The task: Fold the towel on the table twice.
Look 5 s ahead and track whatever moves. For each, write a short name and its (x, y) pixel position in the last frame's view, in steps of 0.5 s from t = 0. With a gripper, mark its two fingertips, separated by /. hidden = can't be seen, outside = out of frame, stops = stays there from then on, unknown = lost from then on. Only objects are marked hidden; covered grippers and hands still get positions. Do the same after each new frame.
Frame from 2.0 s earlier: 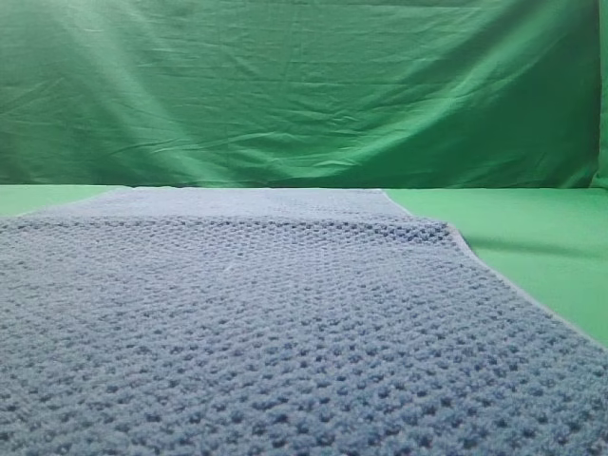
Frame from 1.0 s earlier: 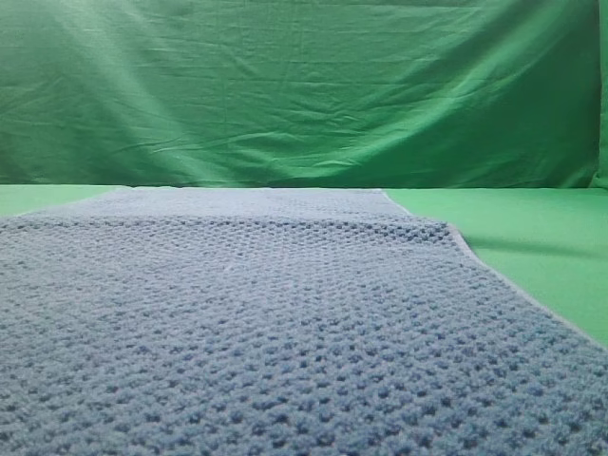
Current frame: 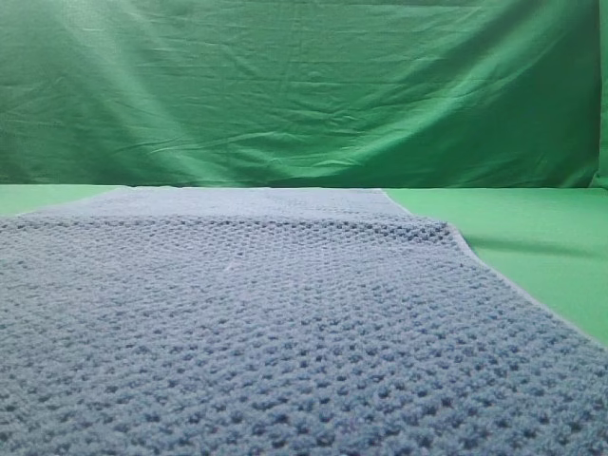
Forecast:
left black gripper: outside outside outside outside outside outside outside (34, 165)/(0, 171) (31, 201)/(0, 204) (30, 229)/(0, 225) (31, 233)/(0, 226)
right black gripper: outside outside outside outside outside outside (409, 155)/(441, 157) (385, 177)/(456, 185) (369, 210)/(462, 216) (364, 223)/(449, 224) (354, 227)/(430, 220)

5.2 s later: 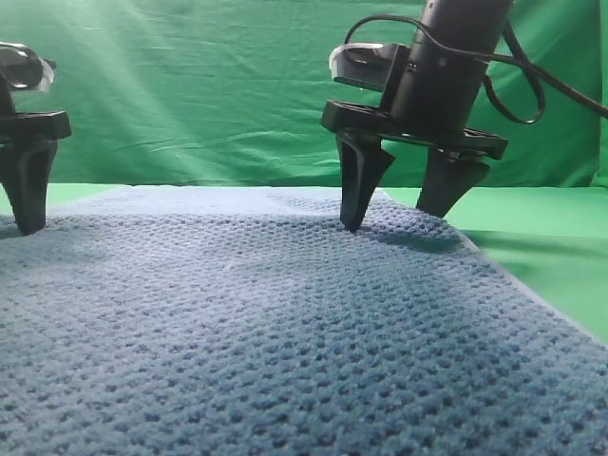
blue knitted towel: (283, 321) (283, 321) (274, 246) (269, 177) (266, 120) (269, 93) (275, 93) (280, 94) (278, 98) (287, 102) (298, 108)
left black gripper: (31, 233)/(0, 226) (9, 229)/(0, 226) (37, 87)/(29, 86) outside outside outside outside outside outside outside outside
right black gripper: (351, 230)/(425, 219) (394, 232)/(419, 224) (412, 109)/(422, 103) outside outside outside outside outside outside outside outside

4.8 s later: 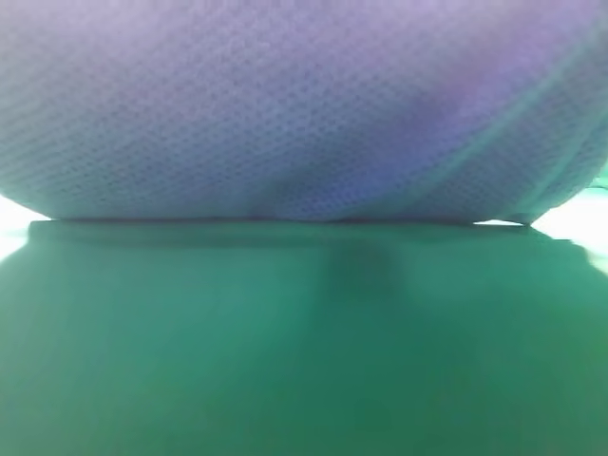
blue knitted towel: (296, 105) (300, 113) (303, 134) (304, 165) (304, 187) (303, 202) (302, 216) (302, 225) (302, 233) stops
left black gripper: outside outside outside outside outside outside (86, 179)/(76, 176) (93, 106)/(68, 112) (100, 40)/(61, 54) outside outside
right black gripper: outside outside outside outside (525, 99)/(535, 96) (504, 131)/(513, 129) (482, 164)/(491, 161) (481, 93)/(517, 95) (482, 27)/(542, 33) outside outside

